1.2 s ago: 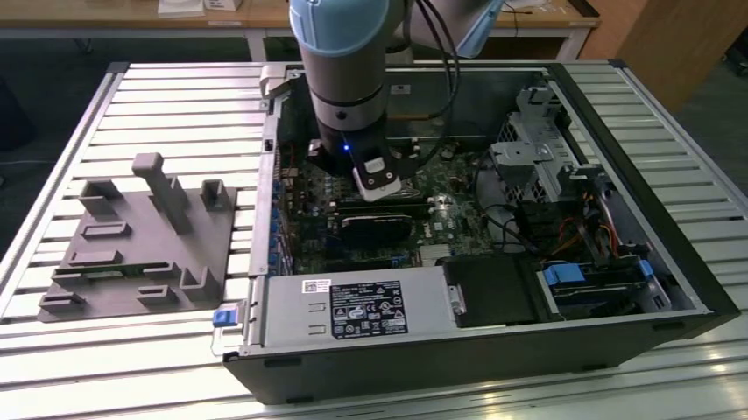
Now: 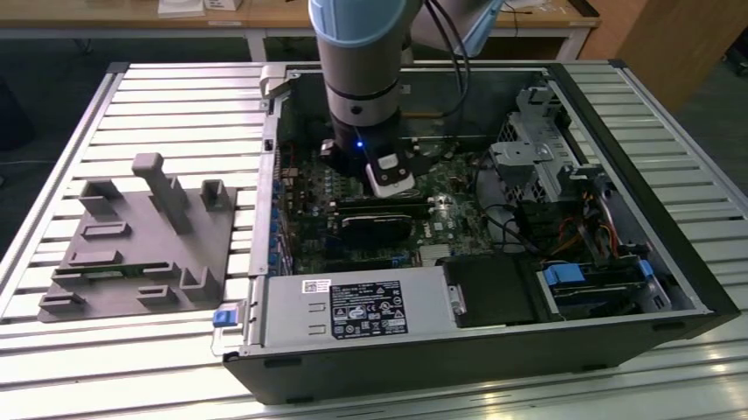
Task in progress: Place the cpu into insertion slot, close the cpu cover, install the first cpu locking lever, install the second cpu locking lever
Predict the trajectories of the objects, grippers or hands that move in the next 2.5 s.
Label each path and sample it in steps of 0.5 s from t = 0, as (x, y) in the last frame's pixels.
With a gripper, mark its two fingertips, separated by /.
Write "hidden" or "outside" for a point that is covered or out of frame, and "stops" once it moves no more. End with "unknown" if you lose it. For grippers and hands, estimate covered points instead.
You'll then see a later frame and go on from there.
gripper: (371, 193)/(371, 193) (376, 188)/(376, 188) (382, 187)/(382, 187) (386, 186)/(385, 186) (389, 182)/(389, 181) (389, 181)/(389, 181)

